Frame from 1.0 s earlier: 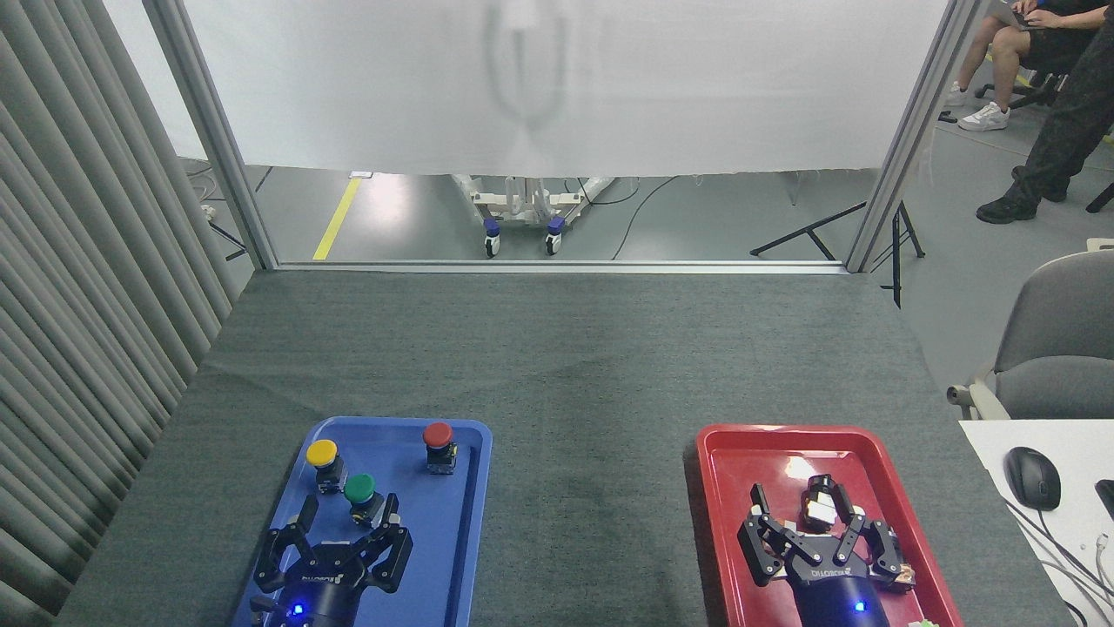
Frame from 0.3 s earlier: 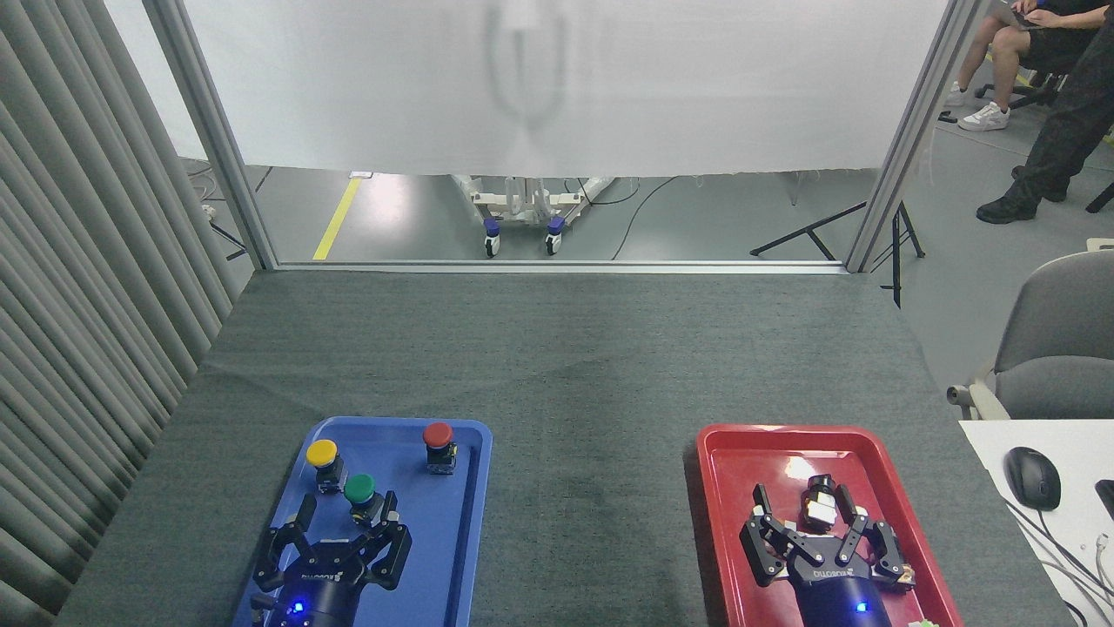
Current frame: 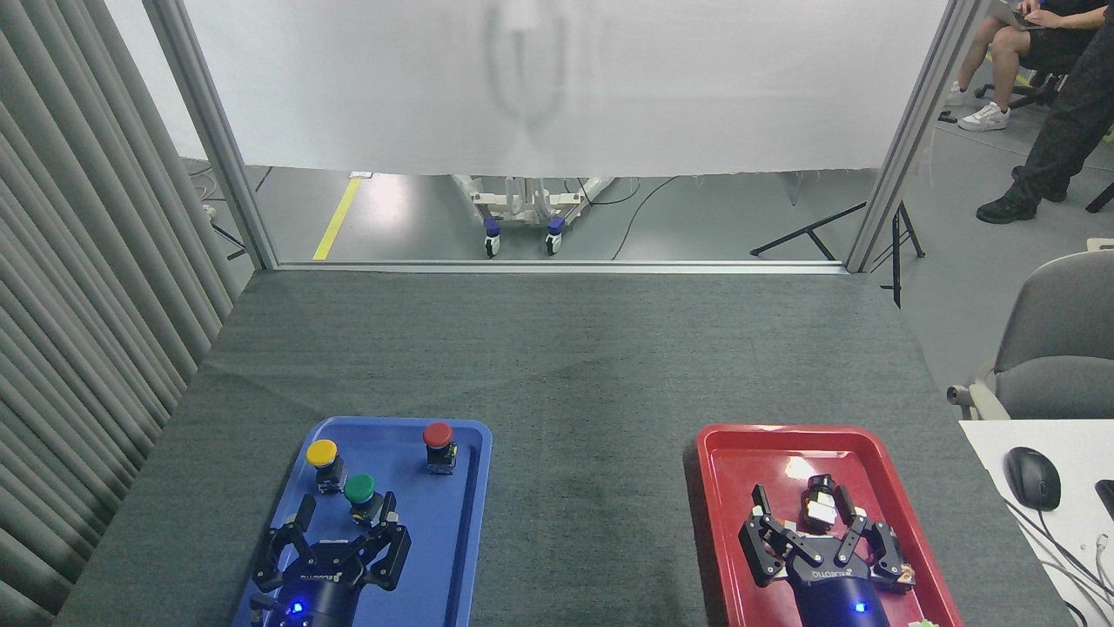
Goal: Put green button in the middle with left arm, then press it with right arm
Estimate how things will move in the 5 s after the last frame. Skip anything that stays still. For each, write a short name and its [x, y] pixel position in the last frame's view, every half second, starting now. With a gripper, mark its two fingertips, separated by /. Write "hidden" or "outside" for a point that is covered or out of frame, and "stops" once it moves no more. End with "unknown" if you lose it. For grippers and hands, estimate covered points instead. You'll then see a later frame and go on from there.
robot's right gripper: [834, 486]/[759, 487] [828, 487]/[754, 487] [825, 486]/[750, 488] [822, 486]/[746, 491] [816, 482]/[740, 490] [816, 483]/[740, 491] [812, 473]/[737, 480] [813, 480]/[738, 485] [813, 480]/[738, 485] [799, 478]/[725, 485] [795, 480]/[721, 486]

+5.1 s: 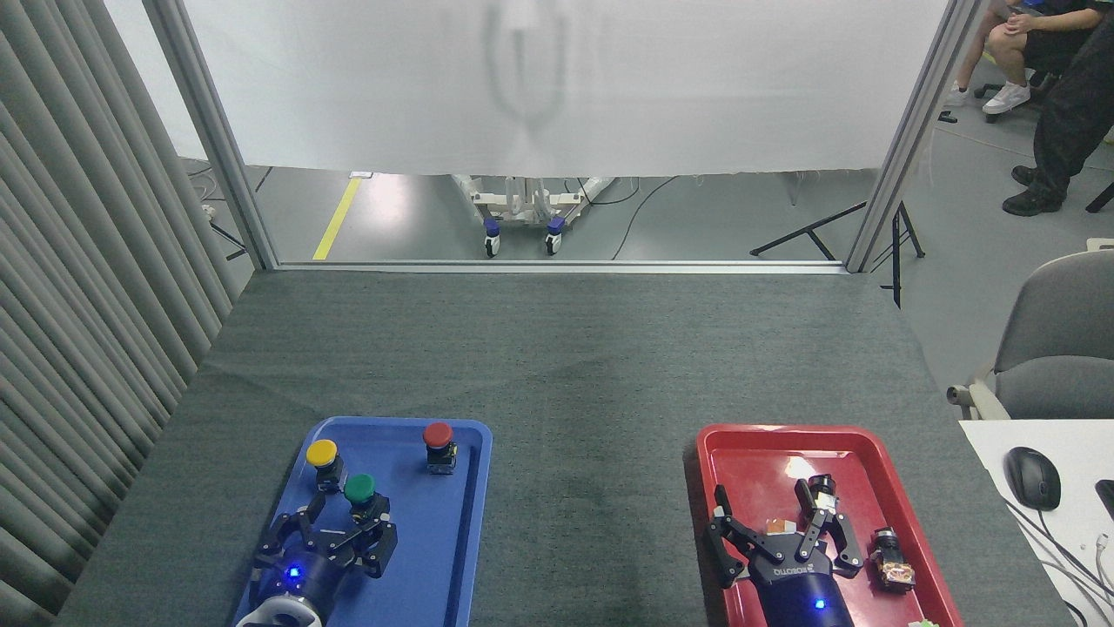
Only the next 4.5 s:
green push button: [364, 500] [362, 493] [525, 476] [605, 508] [613, 528] stops
robot's left gripper: [329, 487]/[380, 491] [369, 475]/[369, 475] [542, 454]/[542, 454] [610, 481]/[619, 487] [593, 485]/[650, 525] [398, 457]/[470, 469] [326, 459]/[401, 460] [303, 477]/[377, 475] [290, 486]/[365, 483] [289, 486]/[364, 482]
robot's right gripper: [795, 480]/[721, 486] [787, 481]/[713, 489] [790, 482]/[716, 491] [779, 482]/[705, 491] [787, 484]/[713, 493] [748, 482]/[716, 487] [651, 492]/[651, 492] [608, 497]/[608, 497] [608, 506]/[608, 506] [729, 462]/[657, 470]

